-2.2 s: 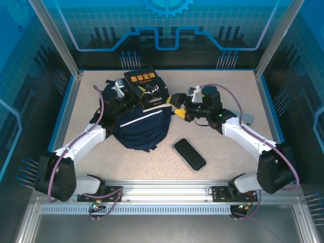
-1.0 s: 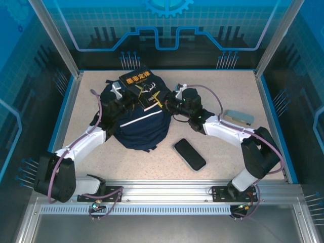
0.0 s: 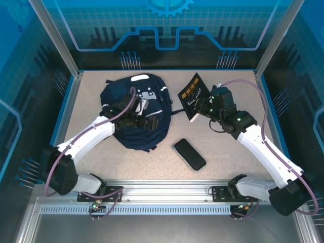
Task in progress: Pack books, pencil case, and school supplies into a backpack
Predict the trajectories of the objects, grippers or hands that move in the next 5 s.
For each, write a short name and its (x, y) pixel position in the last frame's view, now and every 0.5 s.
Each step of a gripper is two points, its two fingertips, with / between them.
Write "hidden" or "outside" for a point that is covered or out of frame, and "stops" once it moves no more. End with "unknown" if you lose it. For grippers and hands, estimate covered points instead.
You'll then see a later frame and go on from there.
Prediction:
black book with yellow title: (195, 97) (194, 100) (193, 102) (193, 103) (188, 112) (167, 118) (151, 109) (143, 104) (141, 102) hidden hidden
navy blue backpack: (137, 111) (137, 111) (136, 110) (136, 109) (138, 109) (139, 108) (140, 108) (140, 108) (141, 107) (142, 106) (144, 103)
left gripper: (157, 122)/(155, 127) (152, 130)/(150, 133) (149, 129)/(147, 130) (146, 123)/(144, 125) (144, 111)/(142, 113) (147, 108)/(145, 110) (147, 107)/(145, 109) (147, 106)/(145, 108) (148, 104)/(147, 106) (155, 100)/(154, 103) (163, 96)/(161, 101)
right gripper: (195, 103)/(197, 106) (195, 106)/(197, 109) (195, 107)/(196, 111) (195, 109)/(196, 112) (191, 116)/(193, 119) (174, 120)/(176, 124) (157, 112)/(159, 116) (151, 111)/(152, 116) (155, 111)/(158, 119) (170, 115)/(175, 123) (184, 118)/(190, 123)

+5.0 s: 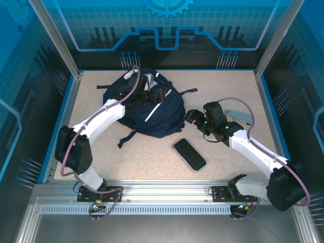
left gripper: (165, 94)/(164, 99) (142, 116)/(141, 122) (138, 126)/(137, 130) (136, 128)/(135, 132) (137, 129)/(136, 132) (137, 130)/(136, 133) (137, 129)/(136, 132) (139, 130)/(139, 133) (149, 133)/(148, 136) (160, 131)/(159, 134) (147, 119)/(146, 124)
right gripper: (185, 117)/(190, 123) (175, 119)/(181, 126) (168, 121)/(174, 126) (168, 121)/(173, 127) (168, 123)/(174, 127) (170, 124)/(174, 128) (169, 125)/(173, 128) (168, 125)/(172, 128) (168, 126)/(171, 128) (168, 126)/(171, 128) (162, 126)/(164, 131)

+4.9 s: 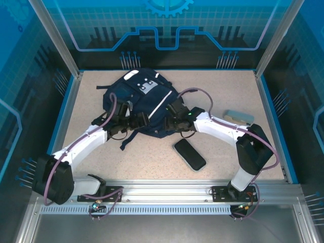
left gripper: (148, 118)/(147, 124) (140, 120)/(139, 126) (140, 123)/(137, 130) (140, 125)/(135, 133) (141, 128)/(137, 134) (141, 129)/(139, 133) (141, 129)/(139, 132) (132, 124)/(130, 127) (125, 120)/(121, 127) (125, 125)/(121, 135) (127, 129)/(125, 135)
right gripper: (164, 124)/(166, 129) (151, 140)/(154, 143) (151, 140)/(154, 142) (151, 140)/(153, 142) (151, 140)/(153, 142) (151, 140)/(153, 142) (172, 128)/(175, 130) (158, 135)/(161, 138) (140, 139)/(143, 142) (137, 138)/(141, 141) (141, 139)/(144, 142)

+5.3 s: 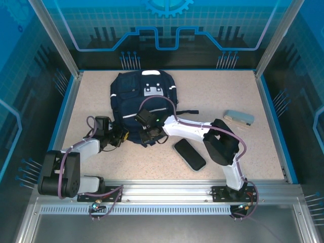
navy blue backpack: (144, 107) (144, 107) (142, 106) (140, 108) (139, 109) (137, 110) (136, 110) (137, 110) stops
left gripper: (129, 132)/(127, 135) (129, 132)/(127, 135) (126, 130)/(125, 133) (122, 127)/(119, 134) (121, 125)/(115, 134) (137, 127)/(133, 134) (151, 130)/(148, 135) (152, 134)/(149, 139) (150, 134)/(147, 138) (148, 132)/(146, 135) (151, 132)/(148, 136)
right gripper: (143, 140)/(146, 142) (160, 135)/(163, 136) (165, 127)/(168, 129) (165, 127)/(168, 129) (165, 127)/(168, 130) (160, 127)/(163, 132) (156, 128)/(160, 133) (157, 127)/(160, 132) (159, 128)/(161, 130) (163, 124)/(165, 126) (169, 117)/(172, 120)

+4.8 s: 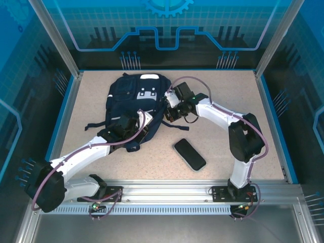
navy blue backpack: (138, 110) (141, 111) (144, 111) stops
left gripper: (148, 131)/(146, 134) (155, 134)/(151, 140) (158, 127)/(154, 133) (156, 115)/(153, 120) (152, 107)/(152, 111) (151, 105)/(150, 108) stops
right gripper: (167, 118)/(170, 121) (173, 114)/(175, 118) (177, 107)/(179, 112) (174, 99)/(176, 104) (167, 97)/(169, 101) (167, 98)/(169, 102) (167, 100)/(169, 103) (168, 103)/(170, 106) (168, 105)/(170, 107) (167, 106)/(169, 108) (166, 106)/(168, 108)

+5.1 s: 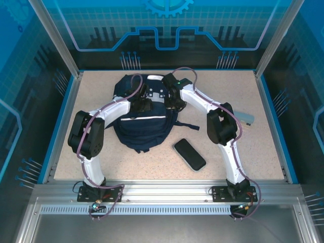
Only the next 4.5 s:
left gripper: (151, 105)/(151, 107) (156, 105)/(155, 108) (160, 105)/(159, 108) (158, 105)/(157, 108) (158, 105)/(157, 108) (158, 106)/(157, 110) (158, 107)/(156, 112) (157, 114)/(155, 118) (157, 125)/(154, 128) (155, 126)/(152, 129)
right gripper: (166, 106)/(168, 108) (166, 108)/(169, 110) (167, 110)/(170, 112) (169, 114)/(171, 116) (166, 121)/(168, 125) (166, 121)/(171, 125) (167, 120)/(173, 126) (169, 115)/(175, 121) (172, 108)/(177, 113) (172, 104)/(179, 109)

